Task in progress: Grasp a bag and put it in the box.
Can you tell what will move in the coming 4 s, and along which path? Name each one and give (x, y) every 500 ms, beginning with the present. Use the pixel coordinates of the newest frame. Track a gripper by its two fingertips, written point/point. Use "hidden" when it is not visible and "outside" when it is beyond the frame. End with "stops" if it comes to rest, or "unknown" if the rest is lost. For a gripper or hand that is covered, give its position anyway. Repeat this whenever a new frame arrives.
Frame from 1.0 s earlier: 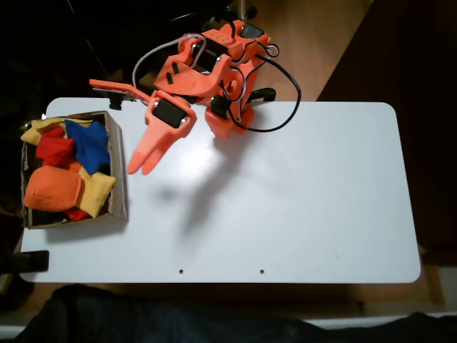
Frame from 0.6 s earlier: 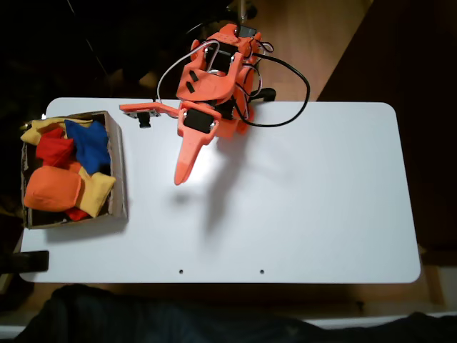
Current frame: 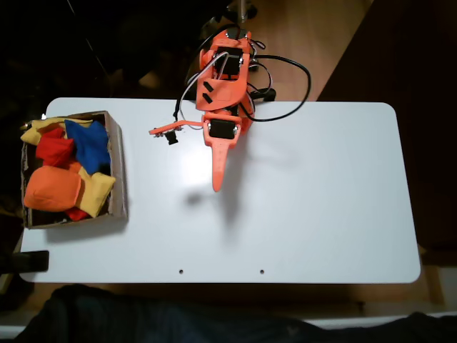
gripper: (216, 186)/(215, 194) (227, 186)/(229, 197) (231, 184)/(233, 197) (232, 183)/(234, 197) (232, 179)/(233, 182) (232, 173)/(232, 173) stops

